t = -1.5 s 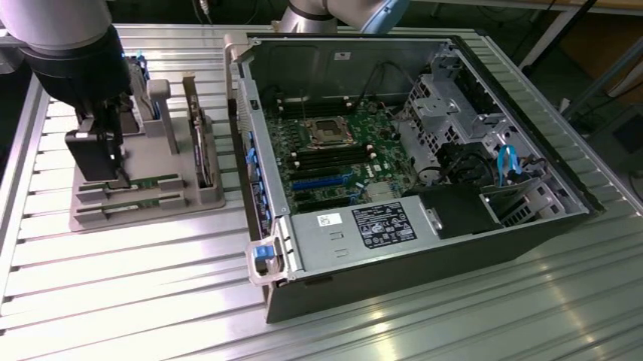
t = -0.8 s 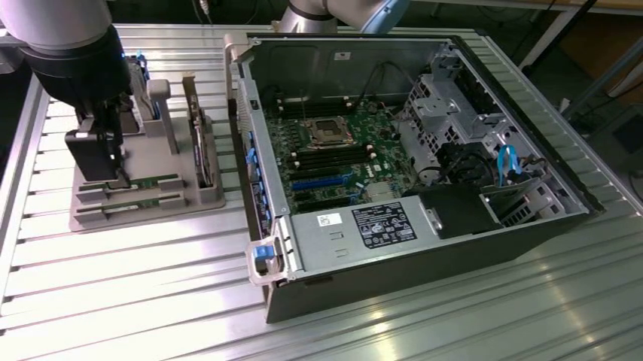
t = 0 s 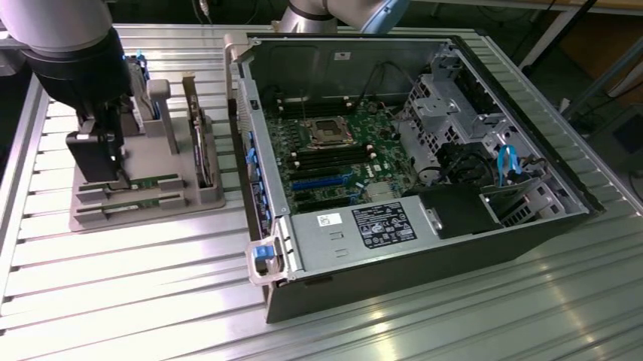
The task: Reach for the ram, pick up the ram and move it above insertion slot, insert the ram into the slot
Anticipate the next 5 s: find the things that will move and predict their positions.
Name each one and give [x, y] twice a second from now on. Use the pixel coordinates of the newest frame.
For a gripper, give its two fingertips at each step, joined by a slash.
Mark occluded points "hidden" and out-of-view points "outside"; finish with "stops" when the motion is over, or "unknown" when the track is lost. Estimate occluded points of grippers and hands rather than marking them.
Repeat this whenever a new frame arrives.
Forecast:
black robot gripper: [120, 188]/[131, 132] [122, 191]/[132, 136] [124, 194]/[134, 139] [126, 196]/[135, 141] [126, 196]/[135, 142] [126, 198]/[135, 144] [127, 200]/[136, 145] [128, 200]/[137, 147] [128, 200]/[137, 148] [132, 195]/[138, 161] [136, 197]/[141, 169]

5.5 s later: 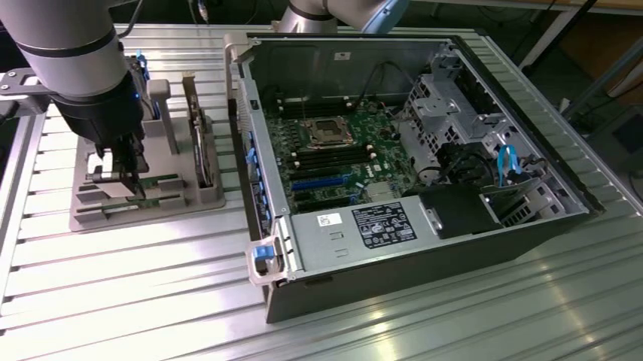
black robot gripper: [137, 199]/[142, 171] [131, 200]/[136, 173] [126, 202]/[131, 174] [127, 202]/[131, 174] [127, 202]/[131, 174] [129, 205]/[133, 177] [130, 206]/[134, 179] [130, 206]/[134, 181] [131, 204]/[134, 187] stops

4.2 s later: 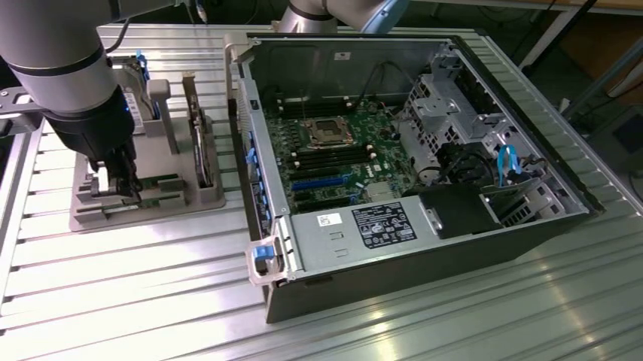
black robot gripper: [132, 203]/[135, 190] [132, 203]/[135, 191] [133, 204]/[135, 192] [133, 205]/[135, 193] [134, 207]/[136, 195] [135, 208]/[137, 196] [136, 209]/[138, 197] [136, 209]/[138, 197] stops

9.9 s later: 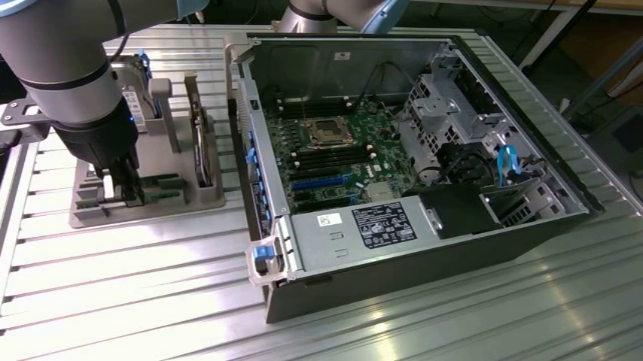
green RAM stick: [129, 200] [129, 200] [129, 200] [129, 200] [129, 200] [128, 198] [126, 195] [123, 190] [121, 187] stops
black robot gripper: [135, 205]/[135, 201] [135, 205]/[135, 201] [135, 205]/[135, 201] [135, 205]/[135, 201] [135, 205]/[135, 201] [134, 203]/[134, 199] [132, 199]/[132, 195] [129, 194]/[130, 190] [127, 191]/[128, 187] stops

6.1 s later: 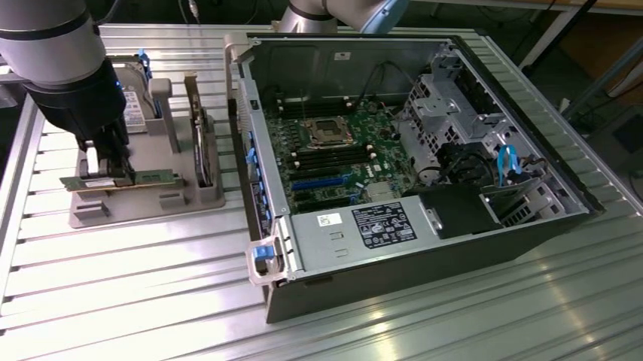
green RAM stick: [118, 180] [111, 166] [104, 153] [100, 142] [96, 133] [92, 126] [91, 123] [81, 106] [83, 101] [90, 100] [102, 99]
black robot gripper: [124, 185]/[125, 180] [118, 171]/[119, 167] [113, 158]/[114, 154] [108, 147]/[109, 143] [105, 138]/[106, 134] [101, 131]/[102, 127] [100, 128]/[101, 124] [91, 112]/[92, 108] [93, 107]/[94, 103] [100, 106]/[101, 102] [113, 104]/[114, 100]

